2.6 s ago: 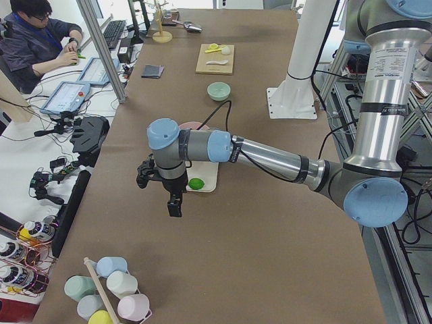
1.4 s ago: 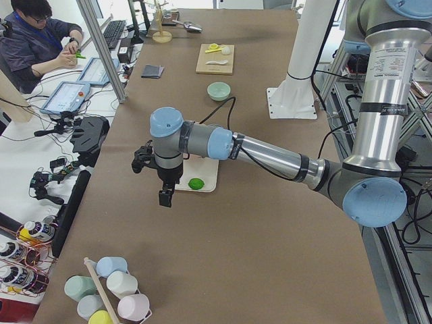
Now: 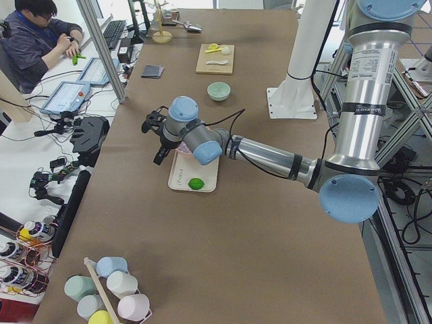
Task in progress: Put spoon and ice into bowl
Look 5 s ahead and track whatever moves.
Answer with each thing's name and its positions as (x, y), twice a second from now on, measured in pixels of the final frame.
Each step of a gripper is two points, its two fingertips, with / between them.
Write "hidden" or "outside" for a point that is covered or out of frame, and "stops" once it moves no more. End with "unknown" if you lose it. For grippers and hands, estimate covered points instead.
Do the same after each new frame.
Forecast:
clear ice cube: hidden hidden (194, 142) (194, 142) (194, 142) (194, 141) (194, 135) (202, 115) (210, 96) (219, 92) (222, 92)
robot's left gripper: (158, 163)/(170, 146) (181, 144)/(185, 127) (188, 140)/(191, 125) (192, 142)/(195, 130) (192, 144)/(194, 135) (193, 143)/(194, 136) (192, 136)/(194, 132) (192, 113)/(193, 108) (209, 98)/(209, 94) (220, 92)/(220, 87) (221, 92)/(221, 88)
robot's right gripper: (213, 0)/outside (209, 13)/(208, 8) (207, 25)/(208, 19) stops

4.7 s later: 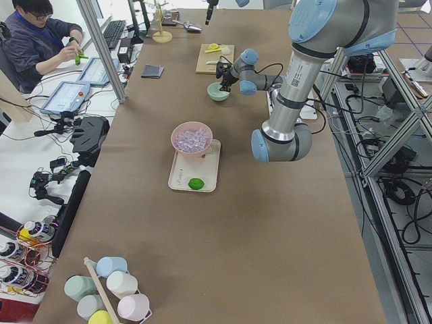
robot's left gripper: (221, 91)/(221, 87) (221, 92)/(221, 88) (220, 93)/(220, 85) (214, 88)/(217, 75) (198, 90)/(201, 76) (176, 123)/(183, 110) (157, 172)/(170, 157) (153, 195)/(168, 178) stops
robot's right gripper: (207, 26)/(208, 21) (207, 26)/(208, 21) (207, 27)/(208, 21) (207, 27)/(207, 21) (206, 30)/(207, 24) (206, 38)/(207, 32) (210, 50)/(211, 43) (212, 61)/(212, 54) (212, 66)/(212, 60) (212, 66)/(213, 62) (212, 65)/(212, 64)

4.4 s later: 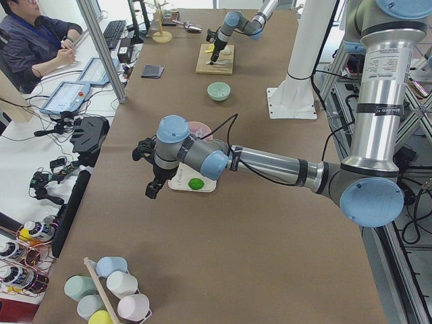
white spoon: (217, 63) (218, 62) (218, 64) (217, 72) (217, 79) (216, 86) stops
robot's left gripper: (154, 197)/(169, 180) (154, 197)/(169, 180) (154, 197)/(168, 180) (154, 198)/(169, 181) (154, 199)/(169, 182) (157, 202)/(171, 185) (158, 203)/(172, 185) (170, 206)/(182, 186) (189, 236)/(197, 213) (198, 243)/(204, 219) (200, 243)/(206, 219)
robot's right gripper: (212, 66)/(212, 62) (212, 65)/(213, 64) (211, 65)/(212, 64) (211, 69)/(213, 68) (214, 79)/(215, 78) (213, 84)/(215, 83) (208, 82)/(215, 78) (199, 74)/(208, 67) (196, 58)/(202, 49) (197, 37)/(197, 28) (210, 17)/(207, 10)

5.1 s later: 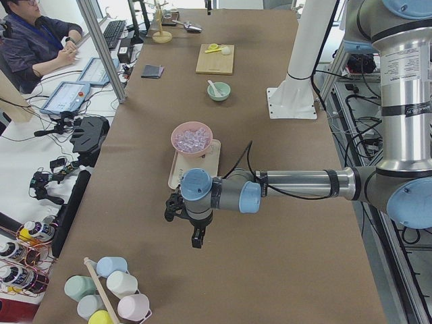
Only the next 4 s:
robot's right gripper: (214, 13)/(211, 7) (224, 9)/(221, 4) stops

